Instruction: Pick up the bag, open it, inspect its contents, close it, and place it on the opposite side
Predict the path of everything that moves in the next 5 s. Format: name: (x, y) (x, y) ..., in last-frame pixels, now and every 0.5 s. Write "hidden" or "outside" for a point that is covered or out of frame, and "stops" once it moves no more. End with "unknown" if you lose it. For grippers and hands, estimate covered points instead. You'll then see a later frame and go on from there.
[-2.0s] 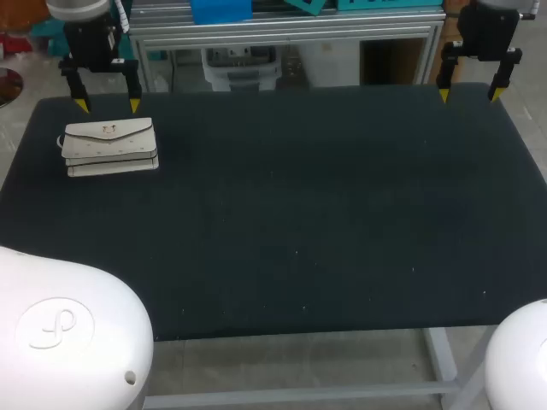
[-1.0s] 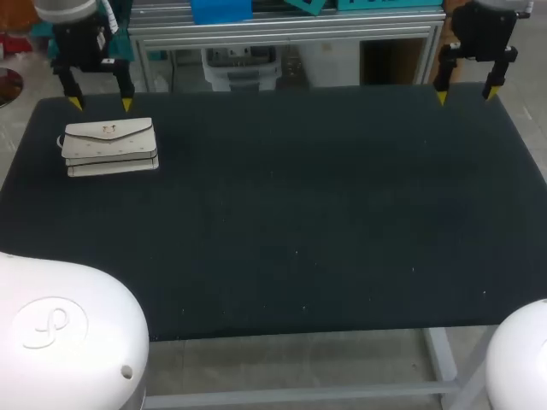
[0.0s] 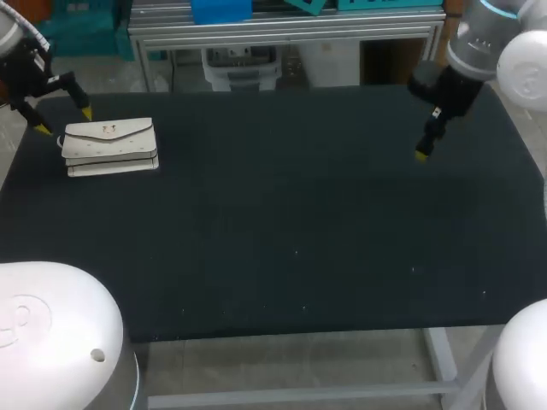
white handbag: (109, 147) (109, 147) (109, 147) (109, 147) (109, 147) (109, 147) (115, 149) (127, 153) (157, 160) (182, 167) (204, 174)
robot's left gripper: (67, 120) (62, 129) (64, 140) (68, 144) (64, 144) (61, 147) (67, 150) (79, 150) (118, 157) (139, 161) (143, 164)
robot's right gripper: (430, 139) (417, 156) (392, 172) (379, 184) (374, 186) (370, 187) (370, 189) (371, 188) (371, 188) (370, 191) (370, 195)

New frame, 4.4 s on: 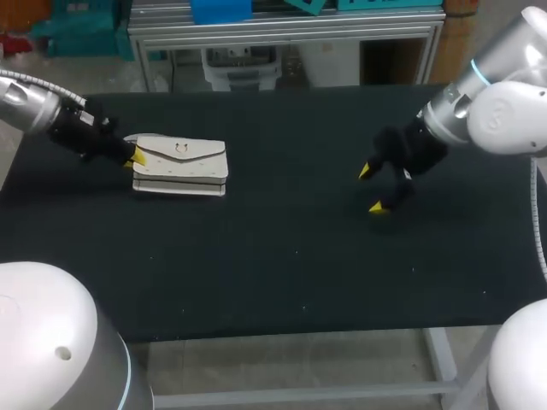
white handbag: (179, 166) (201, 173) (223, 181) (252, 187) (276, 195) stops
robot's left gripper: (137, 160) (143, 164) (170, 174) (209, 186) (233, 196) (233, 197) (211, 184) (193, 160) (196, 155) (208, 151) (219, 154)
robot's right gripper: (371, 190) (370, 195) (370, 195) (370, 195) (370, 195) (370, 195) (370, 190) (359, 184) (349, 190) (332, 194) (325, 196)

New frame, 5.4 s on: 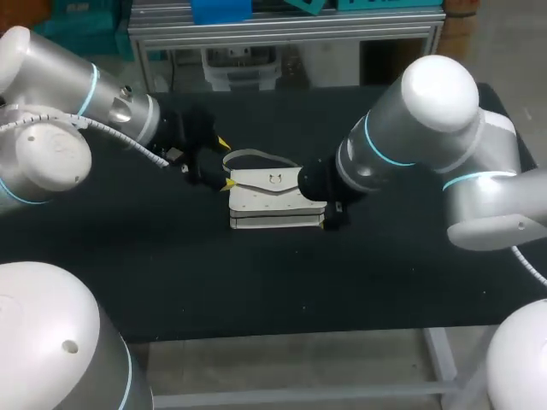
robot's left gripper: (226, 164) (231, 164) (242, 174) (246, 174) (251, 174) (252, 186) (255, 187) (259, 182) (258, 156) (258, 155) (254, 170)
robot's right gripper: (323, 200) (317, 203) (307, 200) (306, 197) (305, 197) (307, 202) stops

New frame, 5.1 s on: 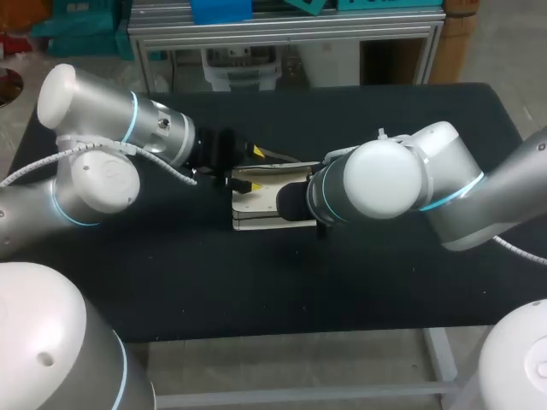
white handbag: (277, 196) (277, 195) (277, 191) (279, 185) (281, 178) (284, 173) (287, 168) (288, 171) (286, 167) stops
robot's left gripper: (256, 170) (263, 159) (264, 159) (267, 149) (267, 139) (268, 131) (269, 125) stops
robot's right gripper: (308, 203) (308, 203) (308, 203) (308, 199) (313, 191) (321, 177) (321, 167) (314, 155) (309, 161) (306, 164) (308, 153)

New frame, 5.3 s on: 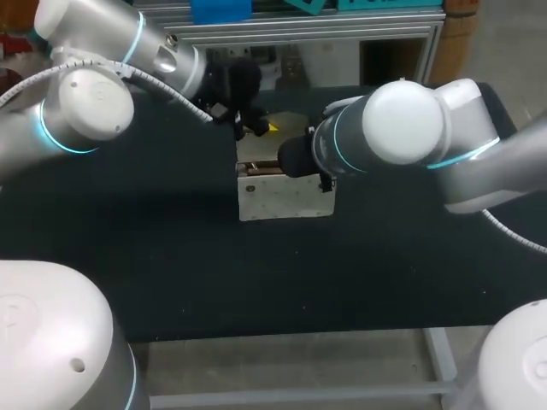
robot's right gripper: (307, 157) (305, 162) (305, 164) (308, 166) (307, 168) (305, 173) (305, 173) (304, 172) (302, 165) (304, 155) (312, 154)

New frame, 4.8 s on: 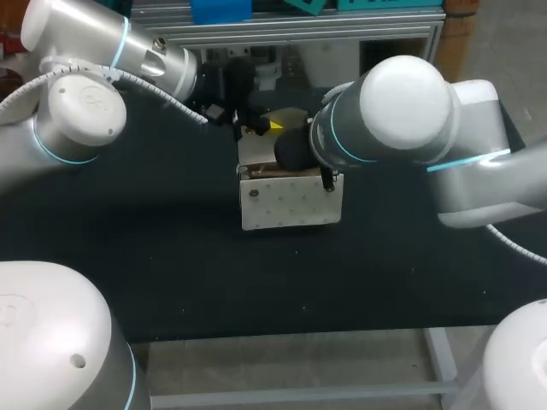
white handbag: (291, 171) (290, 178) (289, 175) (286, 182) (284, 196) (287, 200) (288, 201) (288, 201) (289, 203) (289, 206) (290, 208)
robot's left gripper: (274, 124) (274, 130) (277, 131) (272, 146) (269, 162) (272, 168) (276, 169) (275, 169) (276, 170) (277, 174) (281, 183)
robot's right gripper: (307, 151) (321, 168) (324, 184) (321, 199) (312, 207) (319, 226) (322, 221) stops

